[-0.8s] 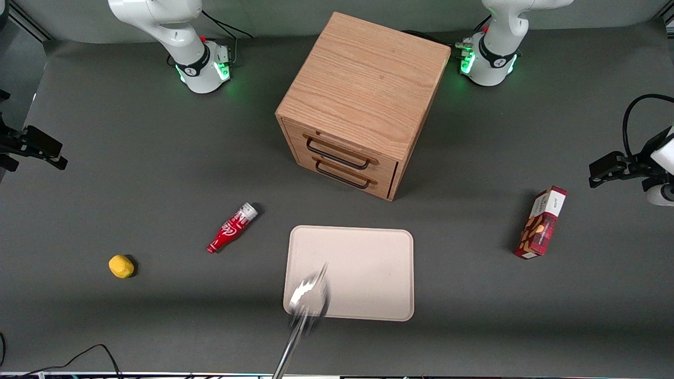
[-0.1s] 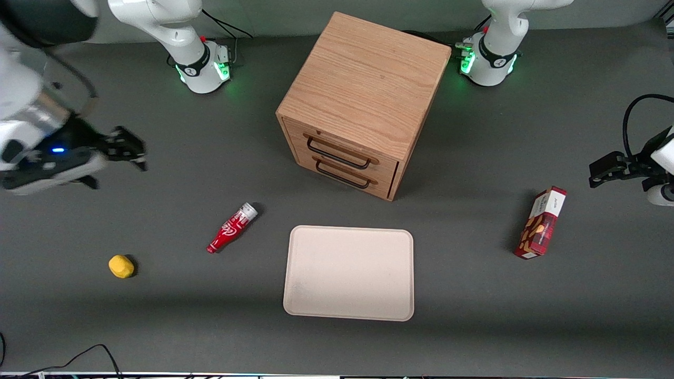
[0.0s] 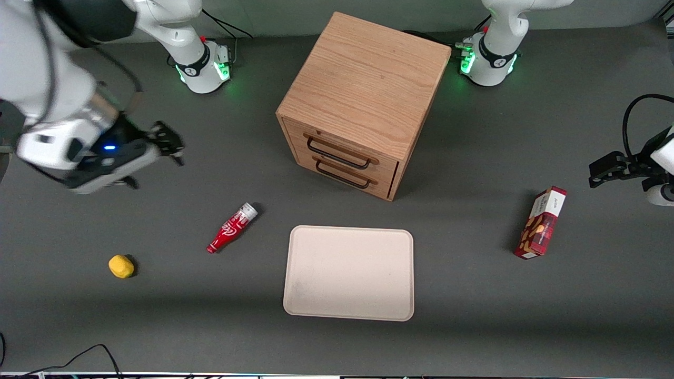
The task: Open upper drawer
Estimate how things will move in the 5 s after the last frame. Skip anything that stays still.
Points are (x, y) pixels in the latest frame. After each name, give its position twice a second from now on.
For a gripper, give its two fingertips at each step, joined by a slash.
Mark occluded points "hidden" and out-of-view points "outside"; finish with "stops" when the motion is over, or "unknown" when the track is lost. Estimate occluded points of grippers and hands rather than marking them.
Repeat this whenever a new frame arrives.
wooden upper drawer with black handle: (356, 118) (356, 118) (356, 118) (356, 118) (356, 118) (356, 118) (356, 118) (355, 120) (346, 138) (332, 168) (321, 190)
gripper: (138, 185)/(179, 164) (265, 174)/(290, 143) (306, 178)/(324, 147) (320, 188)/(336, 157) (321, 191)/(337, 161) (317, 191)/(333, 160) (319, 185)/(335, 154) (333, 190)/(348, 160) (315, 215)/(330, 185) (286, 245)/(304, 214) (270, 272)/(290, 241)

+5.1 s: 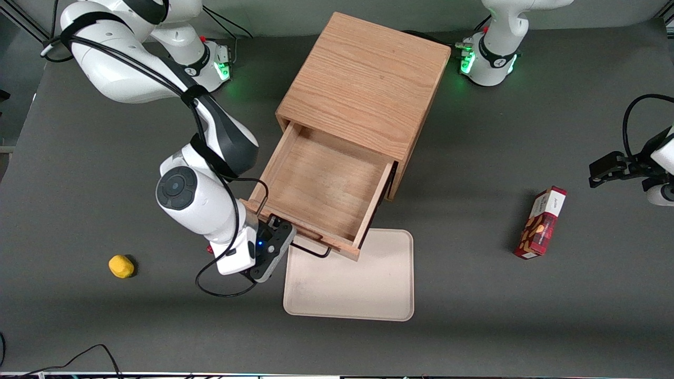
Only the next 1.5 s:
wooden upper drawer with black handle: (320, 193) (322, 188) (324, 184) (326, 180)
gripper: (269, 274)/(289, 242) (284, 265)/(306, 235) (276, 248)/(303, 222) (89, 215)/(134, 201)

